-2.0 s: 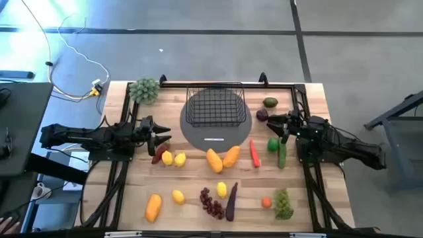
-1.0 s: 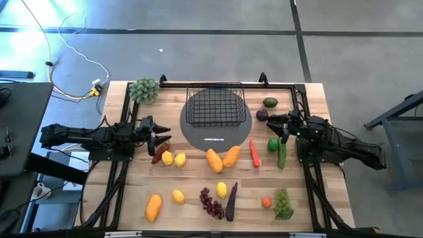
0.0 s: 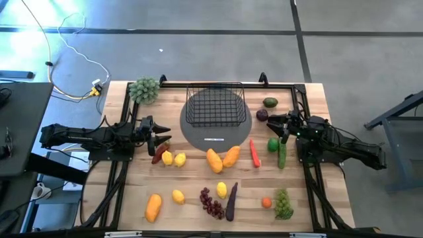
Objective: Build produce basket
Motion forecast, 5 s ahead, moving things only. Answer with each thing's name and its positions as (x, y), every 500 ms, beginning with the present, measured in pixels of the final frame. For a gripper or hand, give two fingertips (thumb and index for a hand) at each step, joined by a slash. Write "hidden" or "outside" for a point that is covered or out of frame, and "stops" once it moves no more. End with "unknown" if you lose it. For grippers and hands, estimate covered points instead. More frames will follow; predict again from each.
robot's right gripper: (266, 123)/(268, 118) (266, 123)/(268, 118) (266, 124)/(268, 118) (266, 131)/(266, 122) (267, 134)/(267, 119) (264, 131)/(265, 115) (259, 136)/(259, 119) (251, 153)/(247, 135) (239, 163)/(232, 146) (234, 164)/(228, 149) (234, 162)/(229, 151)

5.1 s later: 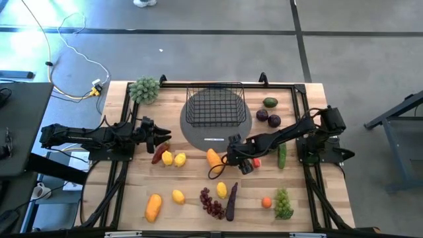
orange mango: hidden hidden hidden hidden hidden (223, 96) (224, 99) (225, 103) (226, 106) (227, 108) (228, 110)
robot's left gripper: (171, 133)/(172, 137) (171, 133)/(172, 138) (171, 133)/(172, 138) (172, 137)/(171, 144) (171, 132)/(172, 140) (171, 133)/(172, 140) (170, 127)/(169, 135) (166, 138)/(168, 145) (162, 161)/(166, 168) (150, 179)/(155, 186) (144, 187)/(150, 195)
robot's right gripper: (234, 161)/(230, 151) (238, 160)/(237, 151) (228, 151)/(231, 142) (220, 129)/(225, 120) (223, 98)/(230, 91) (221, 102)/(227, 96) (222, 109)/(227, 103) stops

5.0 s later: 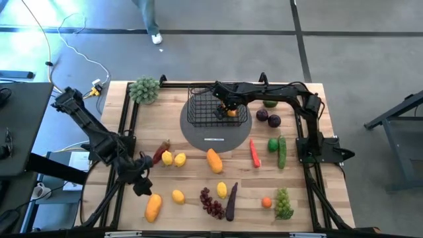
orange mango: (153, 208) (153, 208) (153, 208) (153, 207) (153, 206) (157, 202) (166, 192) (173, 171) (178, 150) (183, 128) (186, 106)
hand on the right: outside outside (143, 5)/(145, 7) (144, 10)/(148, 15) (136, 17)/(141, 22) (131, 22)/(136, 27) (129, 23)/(134, 29) stops
robot's left gripper: (144, 187)/(150, 195) (139, 196)/(148, 205) (144, 201)/(154, 209) (146, 202)/(157, 209) (147, 203)/(156, 208) (153, 202)/(160, 206) (164, 187)/(170, 191) (173, 167)/(178, 172) (177, 145)/(182, 149) (182, 123)/(187, 127) (184, 101)/(189, 104)
robot's right gripper: (222, 111)/(230, 105) (218, 115)/(227, 109) (218, 120)/(226, 113) (220, 121)/(227, 113) (221, 122)/(229, 114) (222, 122)/(229, 114) (220, 117)/(228, 109) (217, 117)/(224, 109) (216, 120)/(221, 111) (213, 120)/(215, 110) (217, 105)/(220, 95)

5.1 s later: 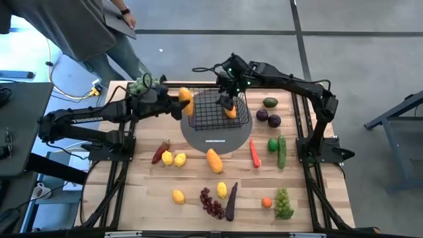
orange mango: (186, 102) (192, 90) (194, 87) (195, 86) (195, 85) (196, 86) (203, 83) (215, 83) (224, 93) (227, 104) (225, 110)
robot's left gripper: (184, 97)/(189, 100) (191, 86)/(195, 89) (193, 84)/(198, 86) (194, 84)/(199, 86) (194, 84)/(199, 86) (194, 84)/(199, 87) (193, 85)/(200, 88) (192, 89)/(200, 94) (189, 95)/(197, 103) (186, 99)/(193, 108) (187, 101)/(193, 111)
robot's right gripper: (216, 103)/(218, 93) (208, 96)/(209, 85) (203, 96)/(207, 86) (197, 97)/(202, 87) (196, 96)/(200, 88) (197, 96)/(200, 90) (204, 94)/(208, 89) (218, 93)/(223, 89) (227, 104)/(232, 101) (230, 116)/(235, 113) (226, 116)/(234, 113)

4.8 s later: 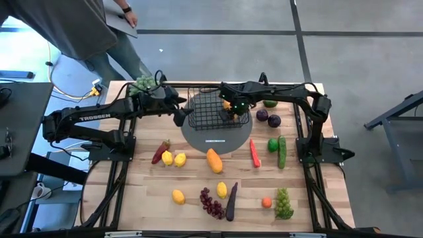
orange mango: (228, 108) (220, 112) (213, 116) (210, 117) stops
hand on the left: outside outside (137, 59)/(133, 67) (164, 48)/(161, 56) (209, 30)/(206, 37) (237, 20)/(233, 26) outside outside outside outside outside
robot's left gripper: (187, 101)/(193, 110) (187, 102)/(192, 113) (186, 107)/(190, 118) (191, 121)/(190, 135) (187, 138)/(185, 153) (175, 151)/(176, 164) (170, 156)/(170, 170) stops
robot's right gripper: (229, 117)/(236, 114) (226, 117)/(233, 114) (218, 115)/(226, 112) (215, 108)/(224, 105) (214, 118)/(223, 114) (213, 139)/(221, 133) (211, 153)/(220, 145) (210, 159)/(219, 152) (210, 162)/(220, 155) (212, 163)/(220, 157) (214, 161)/(220, 156)

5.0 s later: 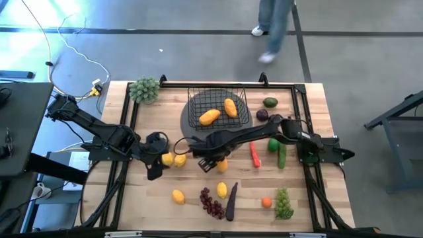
orange mango: (220, 160) (219, 147) (221, 112) (220, 105) (220, 108) (220, 110) (221, 113) stops
hand on the left: outside outside (112, 21)/(106, 27) (29, 58)/(21, 65) (7, 69)/(1, 76) outside outside outside (7, 74)/(1, 81) (18, 65)/(12, 72) (32, 54)/(25, 60)
hand on the right: outside (266, 31)/(268, 37) (238, 42)/(239, 48) (193, 33)/(195, 39) (179, 32)/(180, 38) (177, 34)/(179, 40) (177, 36)/(178, 42) (177, 35)/(179, 41) (178, 33)/(180, 39) (180, 27)/(181, 33) (181, 21)/(182, 27)
robot's left gripper: (168, 153)/(169, 167) (166, 149)/(170, 161) (169, 138)/(175, 149) (170, 134)/(177, 143) (169, 140)/(178, 146) (170, 149)/(179, 154) (173, 155)/(182, 160) (174, 158)/(184, 164) (175, 156)/(186, 163) (179, 151)/(188, 157) (181, 148)/(187, 153)
robot's right gripper: (214, 161)/(220, 156) (210, 147)/(217, 142) (215, 110)/(222, 105) (221, 105)/(227, 100) (222, 111)/(226, 105) (223, 114)/(227, 106) (222, 111)/(227, 101) (218, 105)/(224, 95) stops

